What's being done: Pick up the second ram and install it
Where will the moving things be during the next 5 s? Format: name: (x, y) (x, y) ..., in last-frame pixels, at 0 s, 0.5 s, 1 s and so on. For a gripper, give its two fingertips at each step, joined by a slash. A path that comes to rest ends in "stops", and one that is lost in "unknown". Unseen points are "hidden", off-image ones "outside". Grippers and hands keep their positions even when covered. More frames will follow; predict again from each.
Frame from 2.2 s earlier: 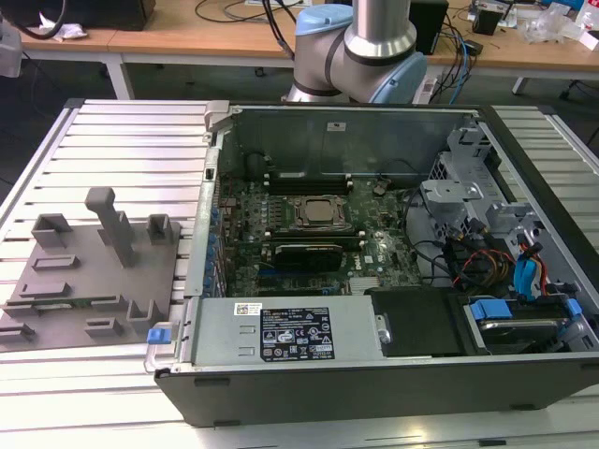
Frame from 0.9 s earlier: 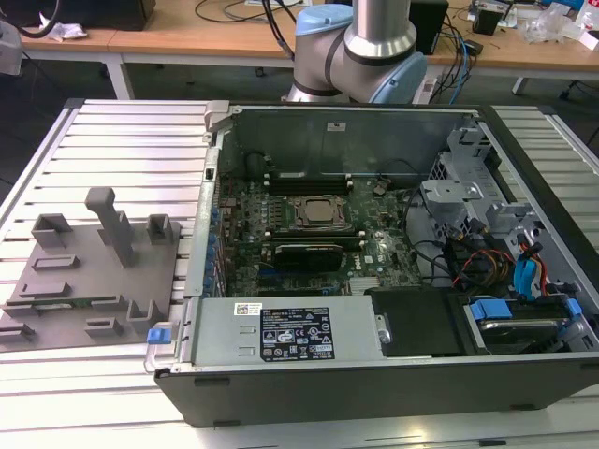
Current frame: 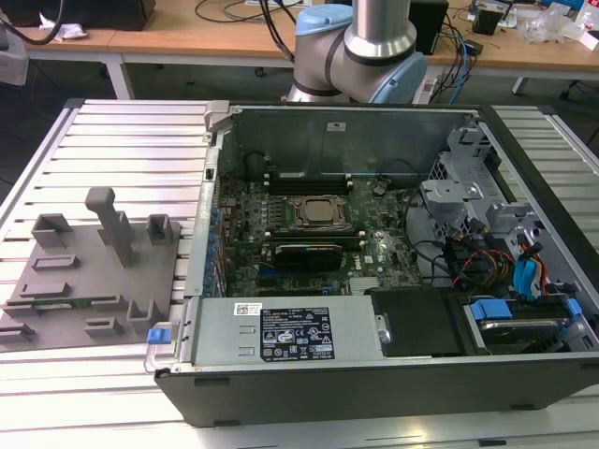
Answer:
gripper: outside (3, 220)/outside (7, 224)/outside (9, 227)/outside (17, 236)/(7, 255) (20, 239)/(10, 259) (21, 241)/(12, 261) (24, 244)/(14, 263) (26, 246)/(17, 265) (27, 248)/(18, 268) (30, 252)/(22, 271)

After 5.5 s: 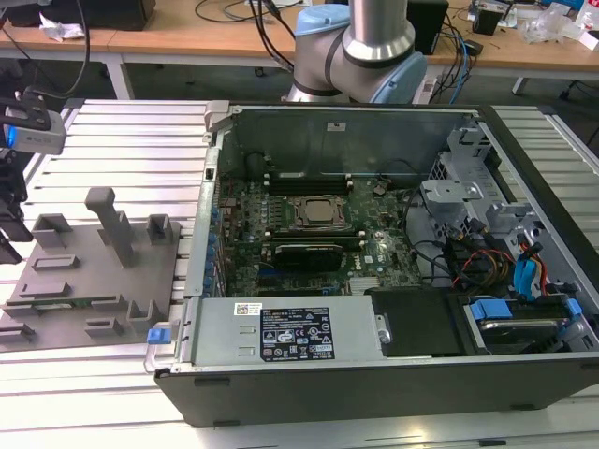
gripper: (32, 254)/(24, 273) (34, 256)/(26, 275) (36, 258)/(27, 277) (38, 260)/(30, 279) (40, 262)/(32, 281) (42, 266)/(34, 284) (44, 268)/(37, 287) (46, 270)/(38, 289) (47, 272)/(40, 290) stops

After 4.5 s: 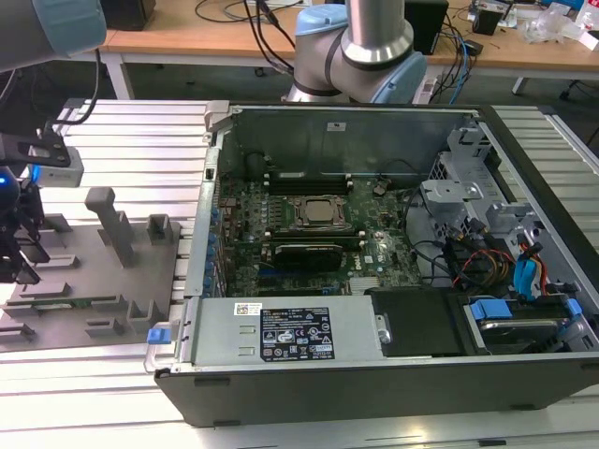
gripper: (49, 273)/(41, 292) (50, 275)/(43, 293) (52, 282)/(45, 300) (62, 290)/(56, 308) (67, 294)/(61, 312) (71, 299)/(65, 316) (73, 303)/(68, 321) (73, 304)/(69, 322) (74, 304)/(69, 322) (74, 305)/(70, 321) (72, 312)/(72, 315)

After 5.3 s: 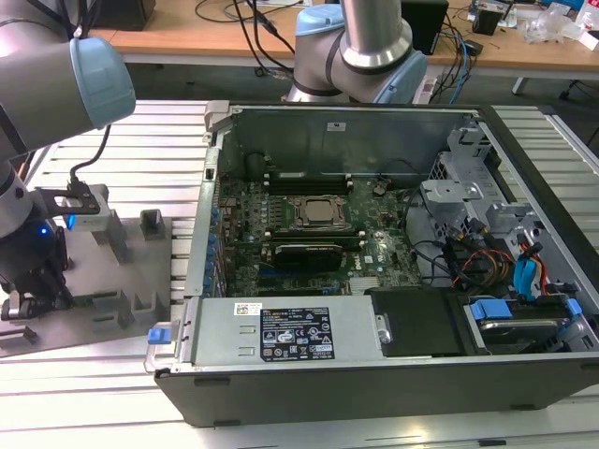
green RAM stick: (64, 303) (63, 303) (63, 303) (63, 303) (63, 302) (62, 301) (61, 299) (60, 298) (59, 297) stops
gripper: (72, 312)/(72, 315) (72, 312)/(72, 315) (73, 312)/(72, 315) (73, 312)/(72, 315) (72, 311)/(71, 314) (71, 310)/(70, 312) (70, 309)/(69, 311) (69, 307)/(67, 310) (68, 306)/(66, 309) stops

